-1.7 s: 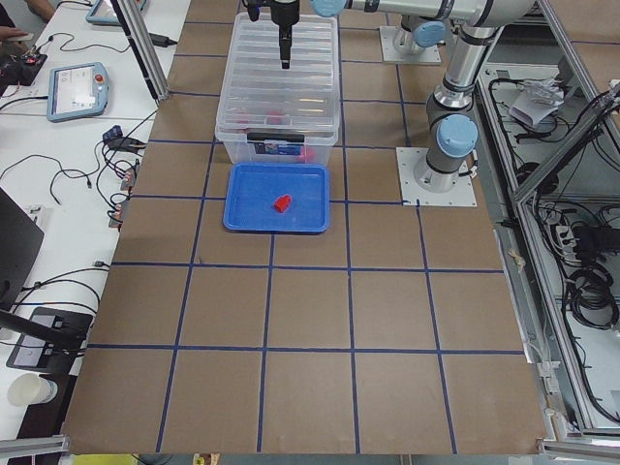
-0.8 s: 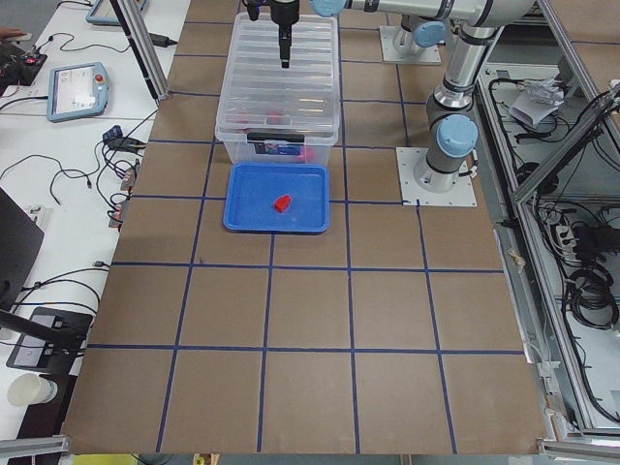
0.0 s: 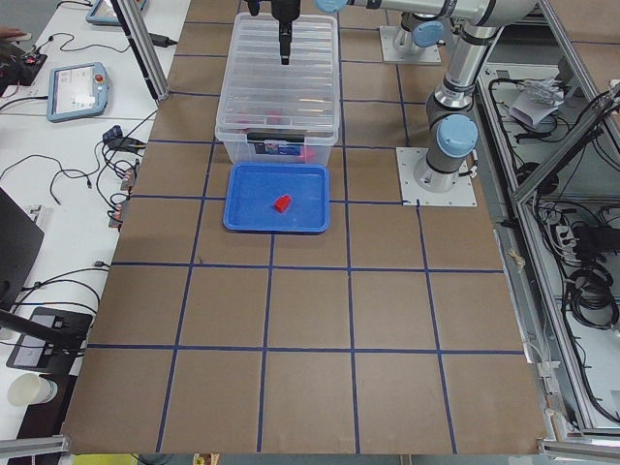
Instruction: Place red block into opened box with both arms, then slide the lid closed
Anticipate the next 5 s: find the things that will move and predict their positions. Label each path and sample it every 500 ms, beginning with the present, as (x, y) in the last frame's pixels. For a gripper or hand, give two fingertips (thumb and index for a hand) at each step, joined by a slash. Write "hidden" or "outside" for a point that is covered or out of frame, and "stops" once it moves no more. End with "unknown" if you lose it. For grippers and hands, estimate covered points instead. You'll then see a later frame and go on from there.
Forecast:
clear ribbed plastic lid: (281, 73) (281, 73) (281, 73) (281, 73) (281, 66) (282, 59) (282, 51) (283, 41) (284, 35) stops
robot's left gripper: (285, 65)/(286, 46) (285, 64)/(286, 44) (285, 67)/(285, 48) (285, 69)/(286, 50) (285, 75)/(285, 55) (282, 112)/(283, 90) (282, 164)/(282, 139) (294, 194)/(285, 172) (290, 207)/(279, 187) (280, 207)/(269, 186) (286, 209)/(276, 189)
robot's right gripper: (288, 9)/outside (288, 15)/outside (287, 17)/(287, 1) (286, 19)/(285, 3) (285, 18)/(285, 1) (284, 13)/outside (284, 4)/outside outside outside stops

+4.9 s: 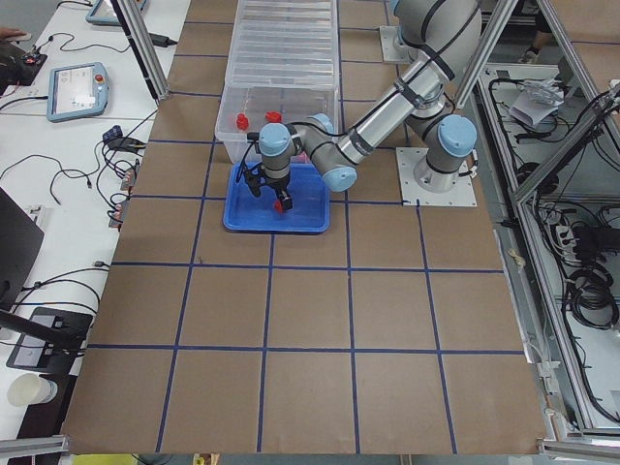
red block: (282, 203) (283, 204) (284, 205) (282, 190) (277, 159) (275, 139) (276, 128) (277, 117) (277, 122) (278, 128) hidden
human hand: (19, 36)/(27, 33) (19, 36)/(27, 33) (19, 36)/(27, 33) (19, 36)/(27, 33) (19, 36)/(27, 33) (20, 36)/(26, 35) (21, 36)/(25, 39) (21, 37)/(23, 43) (25, 39)/(28, 44) (28, 41)/(33, 46) (29, 42)/(34, 47)
robot's left gripper: (285, 208)/(275, 188) (287, 211)/(277, 192) (288, 213)/(282, 200) (287, 209)/(283, 201) (279, 177)/(276, 168) (271, 132)/(270, 124) (271, 123)/(270, 115) (277, 124)/(276, 117) (281, 122)/(280, 115) (279, 133)/(278, 126) (276, 142)/(276, 135)

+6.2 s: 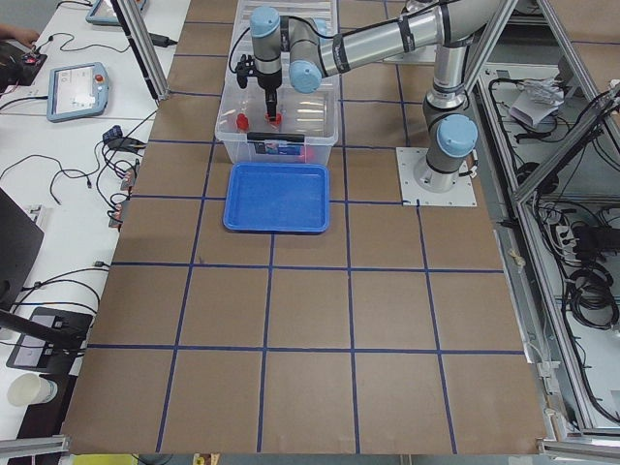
clear ribbed plastic lid: (284, 34) (284, 34) (284, 35) (284, 37) (283, 42) (282, 49) (282, 55) (281, 64) (281, 67) stops
robot's left gripper: (273, 122)/(273, 102) (282, 98)/(281, 79) (287, 83)/(286, 64) (286, 79)/(285, 60) (285, 77)/(285, 58) (286, 77)/(285, 58) (287, 77)/(286, 58) (287, 77)/(286, 58) (287, 74)/(287, 55) stops
robot's right gripper: outside outside outside outside outside outside (289, 7)/outside (287, 13)/outside (286, 15)/(287, 2) outside outside

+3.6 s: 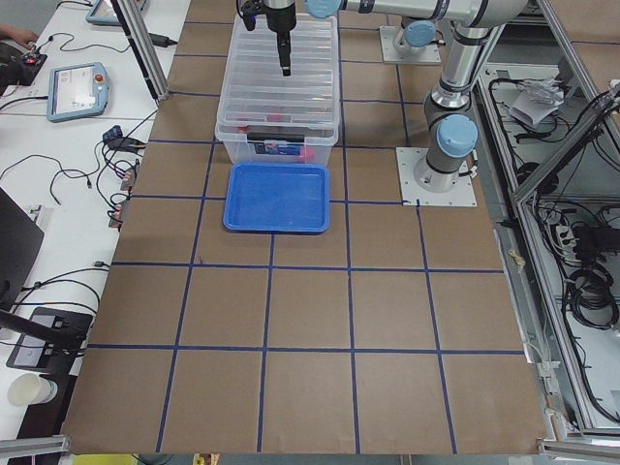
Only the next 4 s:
robot's left gripper: (287, 76)/(286, 58) (288, 73)/(287, 55) (289, 72)/(289, 53) (291, 73)/(290, 54) (289, 71)/(289, 52) (290, 71)/(289, 52) (289, 72)/(289, 53) (288, 68)/(288, 48) (290, 65)/(289, 45)
robot's right gripper: (286, 14)/(288, 1) (284, 12)/outside outside outside outside outside outside stops

